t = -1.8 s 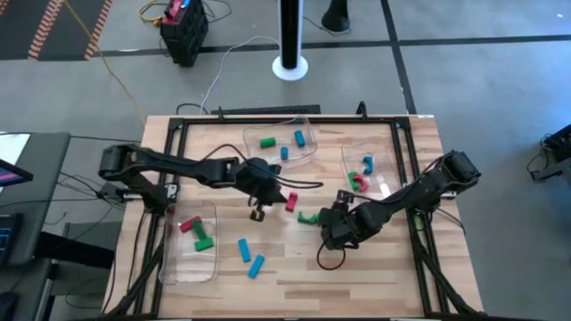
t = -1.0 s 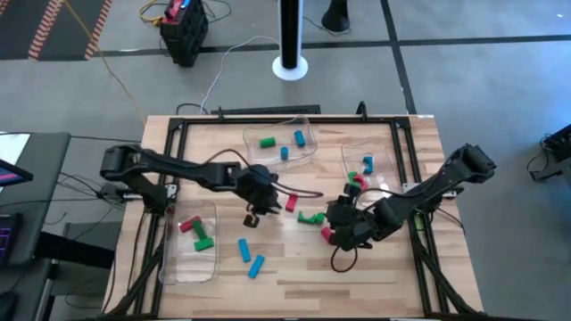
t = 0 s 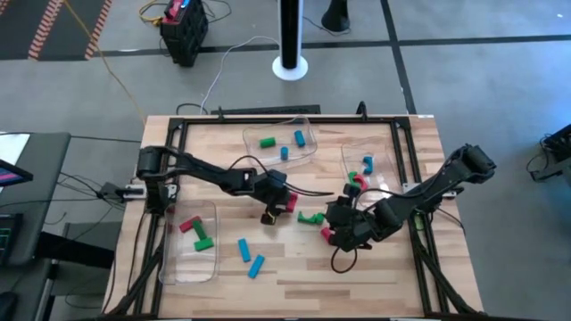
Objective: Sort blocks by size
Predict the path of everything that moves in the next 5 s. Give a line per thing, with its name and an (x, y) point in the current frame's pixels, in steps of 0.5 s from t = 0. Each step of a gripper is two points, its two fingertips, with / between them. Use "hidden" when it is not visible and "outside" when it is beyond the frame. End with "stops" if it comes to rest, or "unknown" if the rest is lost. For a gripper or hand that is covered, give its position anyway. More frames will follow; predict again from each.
red arch block: (292, 202) (291, 202) (291, 202) (290, 200) (289, 196) (289, 196) (288, 198) (287, 202) (286, 204) (294, 200) (322, 188)
robot's left gripper: (292, 202)/(289, 212) (291, 205)/(290, 210) (290, 208)/(289, 210) (289, 204)/(289, 206) (285, 200)/(284, 202) (285, 201)/(284, 203) (284, 203)/(283, 205) (283, 208)/(282, 210) (282, 209)/(280, 211) (282, 207)/(279, 212) (270, 199)/(266, 207)
robot's right gripper: (322, 214)/(326, 202) (322, 216)/(325, 204) (323, 216)/(326, 204) (317, 218)/(319, 206) (305, 206)/(309, 195) (295, 212)/(297, 201) (290, 213)/(291, 201) (288, 209)/(289, 198) (278, 209)/(279, 203) (287, 205)/(288, 201) (315, 191)/(316, 187)

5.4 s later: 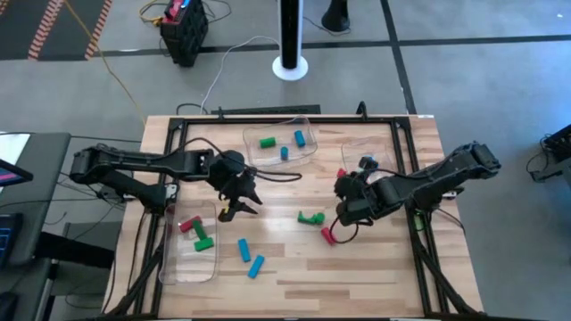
red arch block: (344, 176) hidden hidden hidden hidden hidden hidden hidden hidden (361, 182) (361, 182)
robot's left gripper: (261, 205)/(257, 213) (257, 213)/(253, 221) (255, 222)/(251, 229) (255, 225)/(250, 232) (255, 225)/(250, 232) (255, 225)/(250, 232) (256, 224)/(251, 232) (256, 224)/(252, 232) (256, 225)/(252, 232) (253, 233)/(248, 240) (249, 241)/(243, 248)
robot's right gripper: (341, 177)/(343, 173) (354, 170)/(356, 167) (359, 166)/(361, 163) (358, 178)/(361, 175) (358, 184)/(362, 181) (356, 183)/(363, 176) (351, 177)/(359, 169) (342, 190)/(349, 180) (333, 209)/(337, 197) (328, 224)/(330, 211) (319, 234)/(320, 221)

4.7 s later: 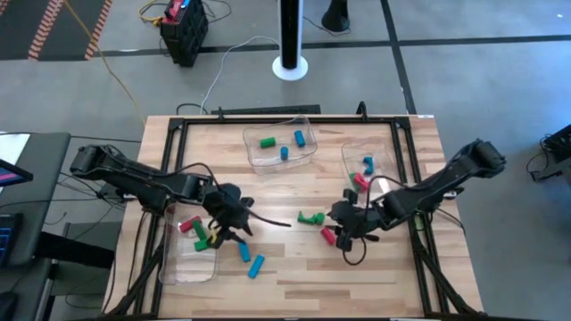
long blue block: (244, 250) (244, 250) (244, 250) (244, 250) (245, 251) (245, 251) (249, 253) (253, 251) (255, 242) (258, 225) (259, 223)
long red block: (190, 224) (190, 224) (190, 224) (190, 224) (190, 224) hidden hidden (211, 223) stops
long green block: (199, 230) (199, 230) (199, 230) (199, 230) (200, 230) (206, 229) (213, 228) (218, 229) stops
robot's left gripper: (251, 236)/(245, 244) (249, 244)/(244, 251) (247, 242)/(242, 249) (247, 244)/(242, 251) (248, 247)/(242, 253) (247, 245)/(240, 251) (246, 245)/(242, 249) (251, 244)/(247, 248) (253, 233)/(249, 237) (259, 219)/(255, 224) (256, 223)/(252, 229)
robot's right gripper: (325, 227)/(328, 214) (317, 235)/(318, 221) (316, 235)/(316, 222) (316, 235)/(316, 222) (316, 235)/(316, 222) (316, 235)/(316, 222) (315, 235)/(316, 221) (315, 235)/(316, 221) (316, 235)/(316, 221) (316, 235)/(316, 221) (302, 232)/(301, 218)

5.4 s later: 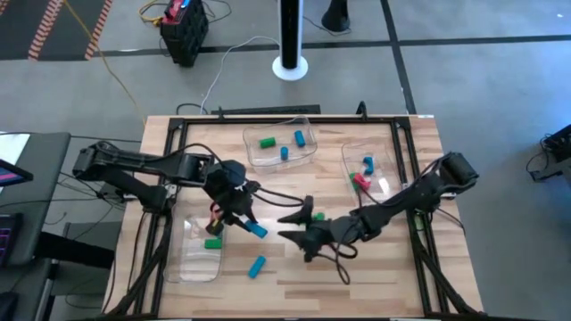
long blue block: (256, 229) (257, 229) (259, 230) (260, 230) (261, 232) (261, 220) (258, 205) stops
robot's left gripper: (254, 225)/(250, 230) (254, 230)/(250, 234) (255, 228)/(251, 233) (259, 228)/(255, 232) (259, 229)/(255, 234) (257, 211)/(252, 217) (249, 205)/(246, 212) (253, 196)/(250, 204) (253, 196)/(249, 209) (258, 194)/(256, 205) (256, 196)/(256, 200)
robot's right gripper: (280, 232)/(279, 219) (265, 234)/(263, 221) (264, 240)/(262, 228) (263, 240)/(261, 229) (263, 237)/(262, 231) (262, 226)/(262, 219) (259, 207)/(260, 201) stops

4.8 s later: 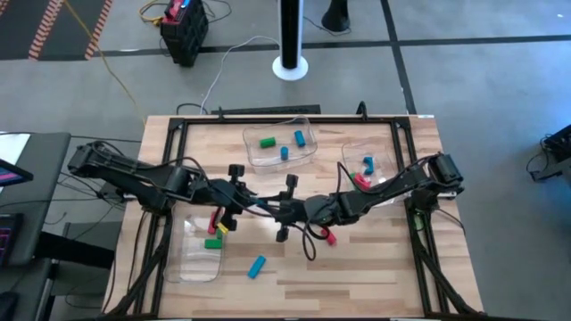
long blue block: (257, 202) (257, 201) (251, 196) (227, 205) (203, 214) (200, 224) (197, 233) hidden hidden hidden hidden
robot's left gripper: (257, 195)/(256, 201) (256, 196)/(255, 200) (249, 193)/(248, 197) (218, 196)/(217, 200) (194, 213)/(193, 217) (191, 222)/(190, 225) (193, 223)/(192, 228) (199, 222)/(199, 228) (217, 217)/(215, 228) (233, 218)/(228, 235) (241, 217)/(236, 234)
robot's right gripper: (258, 205)/(259, 198) (258, 205)/(259, 198) (259, 209)/(261, 196) (264, 210)/(267, 195) (271, 215)/(273, 200) (278, 224)/(278, 209) (281, 232)/(280, 218) (281, 242)/(279, 227) (285, 241)/(283, 227) (293, 238)/(292, 224) (306, 231)/(306, 220)

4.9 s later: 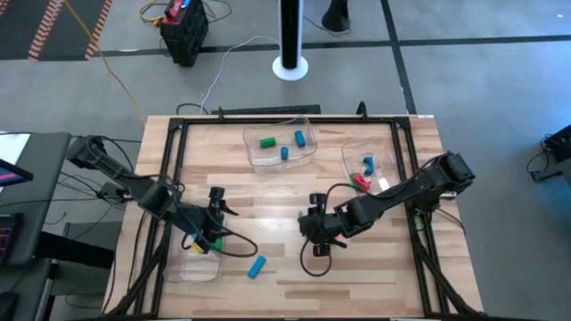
robot's left gripper: (238, 216)/(233, 233) (253, 218)/(249, 234) (260, 210)/(257, 226) (263, 210)/(260, 225) (264, 209)/(260, 225) (264, 209)/(261, 225) (264, 210)/(261, 226) (265, 210)/(261, 226) (265, 210)/(262, 226) (267, 209)/(263, 225) (272, 212)/(266, 227)
robot's right gripper: (303, 231)/(302, 220) (323, 226)/(324, 215) (322, 221)/(323, 209) (318, 223)/(320, 209) (318, 223)/(319, 210) (317, 222)/(319, 209) (323, 227)/(319, 214) (325, 226)/(319, 215) (322, 224)/(319, 215) (305, 229)/(302, 220) (291, 236)/(288, 226)

